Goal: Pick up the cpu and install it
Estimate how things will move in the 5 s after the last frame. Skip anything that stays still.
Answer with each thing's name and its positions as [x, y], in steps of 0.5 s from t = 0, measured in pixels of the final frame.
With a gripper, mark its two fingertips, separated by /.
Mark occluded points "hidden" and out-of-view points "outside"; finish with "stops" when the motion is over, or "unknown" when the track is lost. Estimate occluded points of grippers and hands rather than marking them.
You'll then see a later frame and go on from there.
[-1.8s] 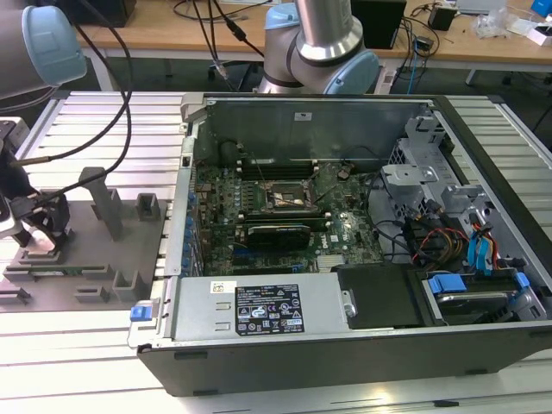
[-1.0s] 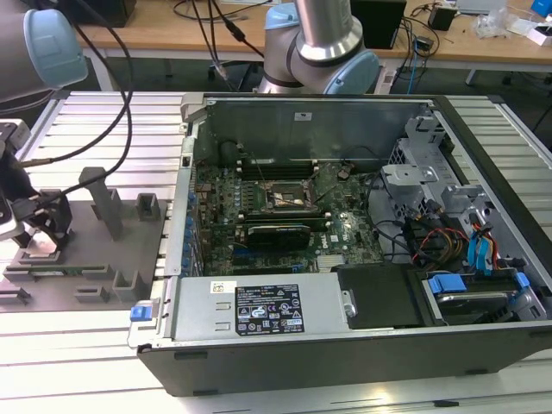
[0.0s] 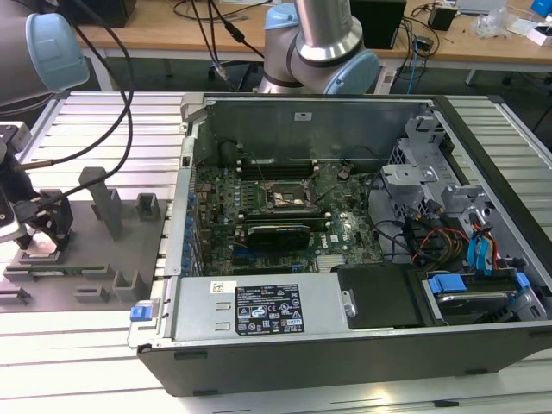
silver square CPU: [41, 245] [41, 245] [40, 244] [37, 241] [32, 235] [27, 230] [25, 227] [22, 223] [19, 220] [14, 213] [9, 207]
gripper: [68, 247]/[35, 248] [66, 248]/[37, 249] [66, 248]/[37, 248] [62, 243]/[33, 243] [58, 237]/[28, 238] [54, 231]/[24, 232] [53, 229]/[22, 230] [52, 228]/[21, 228] [48, 223]/[16, 223] [44, 217]/[12, 218] [38, 209]/[5, 210]

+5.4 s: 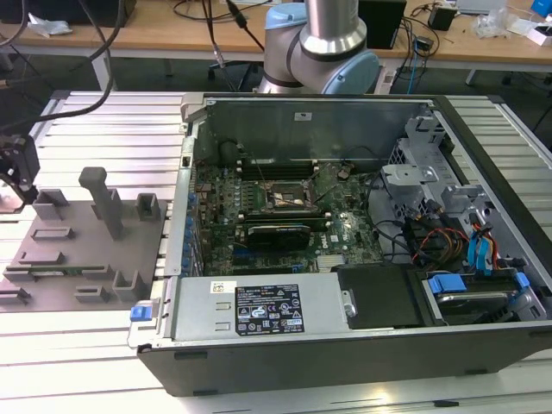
silver square CPU: [6, 202] [3, 198] [2, 195] [0, 191] [0, 186] [0, 182] hidden hidden hidden hidden hidden
gripper: [35, 205]/[2, 205] [32, 200]/outside [29, 197]/outside [27, 193]/outside [24, 190]/outside [20, 184]/outside [16, 178]/outside [11, 172]/outside [7, 166]/outside [1, 158]/outside outside

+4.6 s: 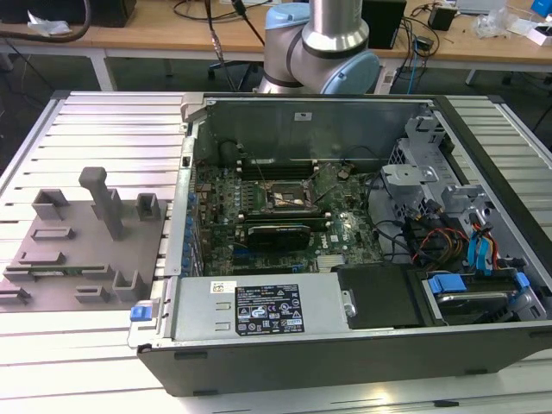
silver square CPU: hidden hidden hidden hidden hidden hidden hidden [5, 136] [24, 136] [42, 136] [61, 136]
gripper: [0, 157]/outside outside outside outside outside [10, 145]/outside [24, 145]/outside [37, 145]/outside [55, 144]/[16, 145] [73, 144]/[34, 145] [94, 144]/[55, 144]

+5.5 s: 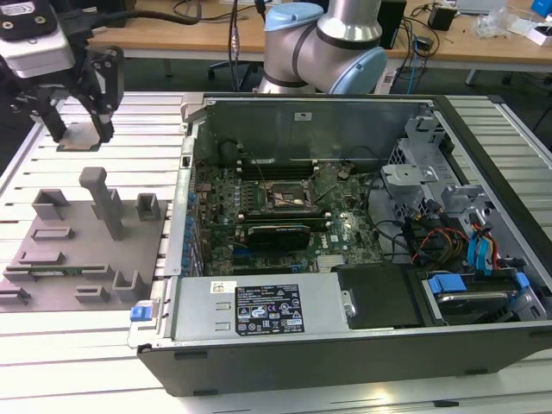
silver square CPU: [80, 136] [94, 136] [109, 136] [126, 136] [146, 136] [167, 136] [188, 136] [210, 135] [230, 136] [249, 136] [269, 136]
gripper: [110, 144]/[71, 144] [123, 143]/[84, 144] [138, 143]/[100, 144] [155, 143]/[117, 144] [168, 143]/[130, 143] [190, 142]/[152, 143] [212, 142]/[175, 143] [234, 142]/[197, 142] [253, 141]/[216, 142] [276, 141]/[240, 142] [288, 141]/[251, 141]

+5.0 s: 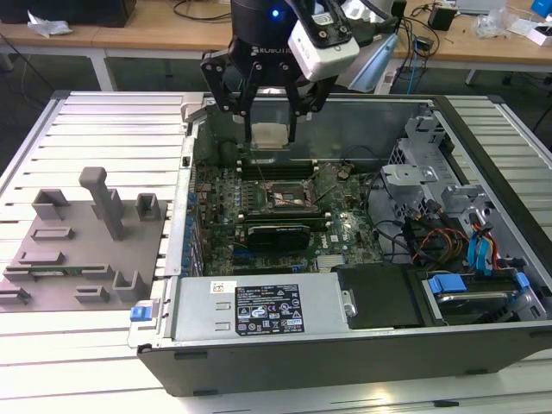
silver square CPU: [269, 136] [269, 138] [269, 140] [269, 142] [270, 146] [270, 149] [271, 153] [273, 156] [276, 158] [279, 161] [282, 163]
gripper: [288, 141]/[251, 141] [288, 141]/[252, 141] [288, 143]/[252, 143] [287, 146]/[252, 147] [287, 150]/[252, 151] [286, 155]/[252, 156] [287, 158]/[253, 158] [291, 160]/[258, 161] [294, 162]/[262, 162] [296, 164]/[265, 164] [298, 166]/[267, 167]

